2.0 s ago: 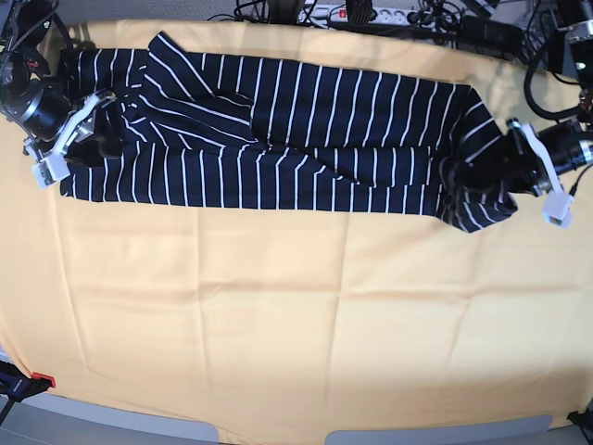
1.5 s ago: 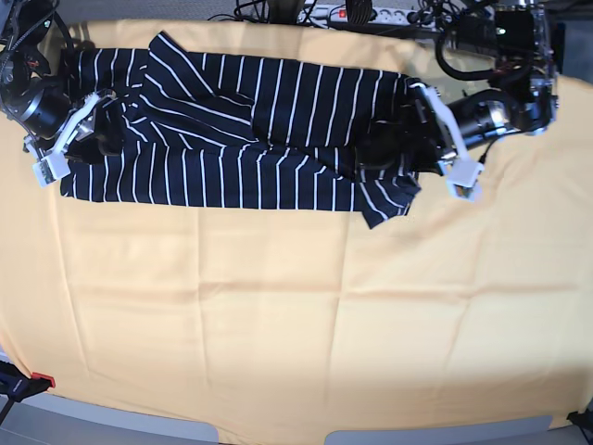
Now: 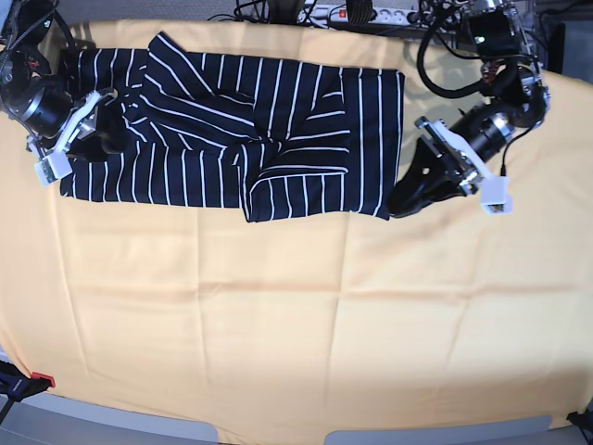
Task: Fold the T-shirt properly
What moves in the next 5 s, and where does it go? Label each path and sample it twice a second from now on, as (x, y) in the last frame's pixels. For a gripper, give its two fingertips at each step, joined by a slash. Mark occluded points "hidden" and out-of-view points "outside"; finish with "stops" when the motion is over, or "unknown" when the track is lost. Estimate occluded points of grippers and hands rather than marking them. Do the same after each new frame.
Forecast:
navy striped T-shirt: (230, 133) (230, 133) (230, 133) (230, 133) (230, 133) (230, 133) (232, 133) (206, 136) (159, 141) (169, 147) (194, 148)
robot's left gripper: (392, 212)/(391, 212) (340, 182)/(339, 182) (273, 135)/(273, 135) (345, 175)/(345, 174) (331, 150)/(331, 150) (346, 147)/(345, 147) (344, 147)/(343, 147) (353, 171)/(353, 171) (397, 173)/(397, 173) (394, 167)/(394, 166) (394, 166)/(393, 165)
robot's right gripper: (125, 154)/(108, 163) (125, 154)/(108, 164) (125, 155)/(108, 164) (117, 184)/(99, 193) (51, 179)/(25, 181) (72, 137)/(57, 133) (133, 129)/(122, 130) (110, 131)/(108, 132) (30, 162)/(26, 163) (91, 178)/(87, 180) (230, 162)/(226, 166)

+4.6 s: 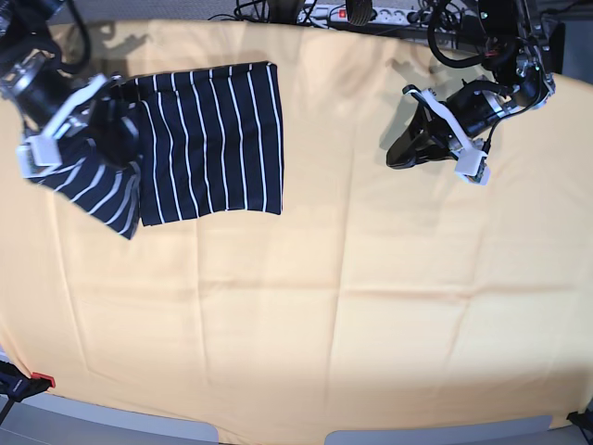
navy striped T-shirt: (173, 148) (200, 148) (225, 148) (246, 149) (258, 149) (258, 149) (257, 151) (254, 155) (256, 157) (258, 157) (255, 164)
robot's left gripper: (394, 166)/(393, 166) (394, 164)/(393, 164) (392, 162)/(392, 161) (388, 158)/(388, 158) (317, 107)/(317, 106) (303, 64)/(303, 63) (306, 73)/(306, 72) (323, 144)/(322, 144) (312, 58)/(312, 58) (279, 64)/(279, 63) (290, 86)/(290, 86)
robot's right gripper: (122, 169)/(118, 172) (244, 169)/(240, 173) (323, 139)/(297, 180) (278, 160)/(265, 178) (187, 227)/(185, 228) (178, 240)/(177, 241) (172, 215)/(171, 216) (166, 174)/(166, 175) (172, 240)/(171, 241) (193, 235)/(192, 236) (191, 208)/(190, 209)

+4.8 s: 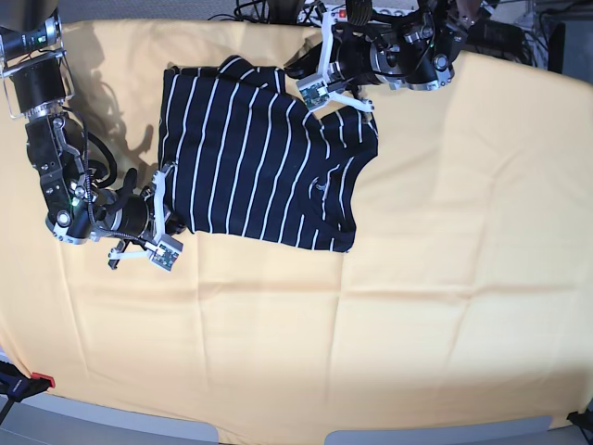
navy striped T-shirt: (258, 157) (250, 175) (228, 188) (214, 192) (215, 189) (222, 182) stops
robot's left gripper: (291, 76)/(291, 75) (293, 135)/(293, 135) (272, 211)/(272, 211) (312, 238)/(312, 238) (315, 263)/(315, 262) (360, 270)/(359, 269) (352, 263)/(352, 263) (308, 247)/(307, 247) (268, 269)/(268, 269) (279, 262)/(279, 261) (352, 283)/(352, 282)
robot's right gripper: (192, 227)/(191, 228) (180, 172)/(180, 173) (163, 126)/(162, 128) (119, 113)/(118, 114) (113, 171)/(112, 171) (166, 136)/(165, 137) (152, 133)/(151, 134) (172, 133)/(171, 134) (172, 112)/(172, 113) (178, 112)/(178, 113) (178, 135)/(177, 136)

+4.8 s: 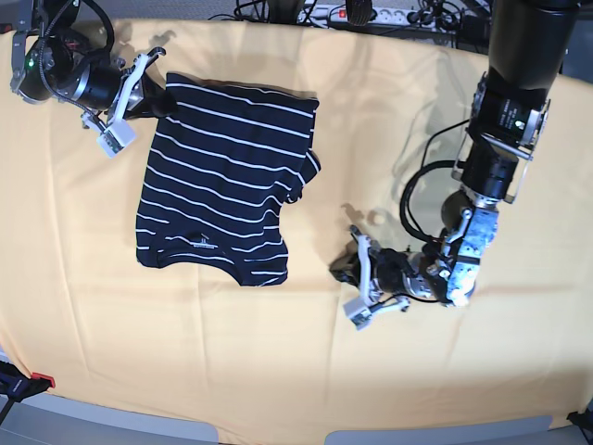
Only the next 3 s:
robot's left gripper: (334, 274)/(333, 273) (359, 249)/(359, 249) (402, 165)/(402, 165) (440, 47)/(440, 46) outside outside outside
robot's right gripper: (179, 112)/(177, 113) (131, 176)/(130, 177) (63, 109)/(62, 110) (61, 13)/(60, 13) outside outside outside

